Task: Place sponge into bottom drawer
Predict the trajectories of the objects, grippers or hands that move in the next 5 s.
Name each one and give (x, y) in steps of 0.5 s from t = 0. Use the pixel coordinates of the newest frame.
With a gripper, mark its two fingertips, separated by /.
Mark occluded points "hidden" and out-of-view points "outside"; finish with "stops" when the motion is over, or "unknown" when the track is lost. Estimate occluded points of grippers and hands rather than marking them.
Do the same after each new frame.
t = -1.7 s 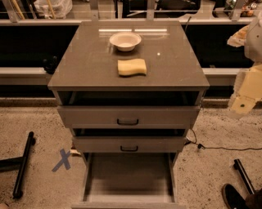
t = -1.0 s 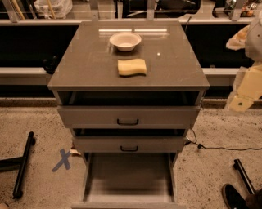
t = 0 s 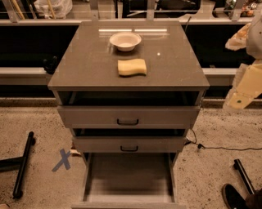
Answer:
robot gripper: (227, 109)/(227, 47) (230, 112)/(229, 38) (223, 109)/(226, 31) (199, 91)/(203, 30) (180, 84)/(189, 38) (170, 84)/(181, 45) (163, 80)/(175, 44) (154, 77)/(166, 44) (146, 77)/(159, 47) (139, 78)/(151, 50) (134, 77)/(144, 55)

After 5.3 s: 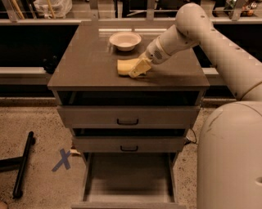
yellow sponge: (132, 67) (133, 65) (142, 67) (147, 88) (148, 96) (148, 119) (142, 139) (143, 144) (145, 154) (145, 163) (144, 165)
robot gripper: (131, 76)/(138, 58) (134, 72)/(138, 56) (143, 75)/(147, 56) (148, 96)/(151, 79) (149, 104)/(152, 87) (148, 127)/(152, 111) (143, 146)/(147, 133) (143, 150)/(148, 138) (144, 160)/(148, 148) (145, 168)/(149, 158) (143, 170)/(147, 160)

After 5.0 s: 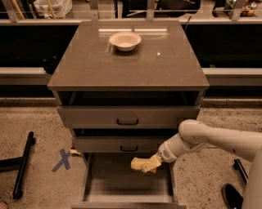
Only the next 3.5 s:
yellow sponge: (144, 165) (142, 169) (140, 172) (137, 175) (133, 175) (130, 175) (128, 176) (133, 181)
robot gripper: (143, 170)/(147, 160) (141, 173)/(145, 164) (140, 177)/(143, 167) (137, 179)/(141, 170) (133, 180)/(137, 171) (130, 179)/(134, 171) (128, 180)/(132, 172) (127, 182)/(134, 171)

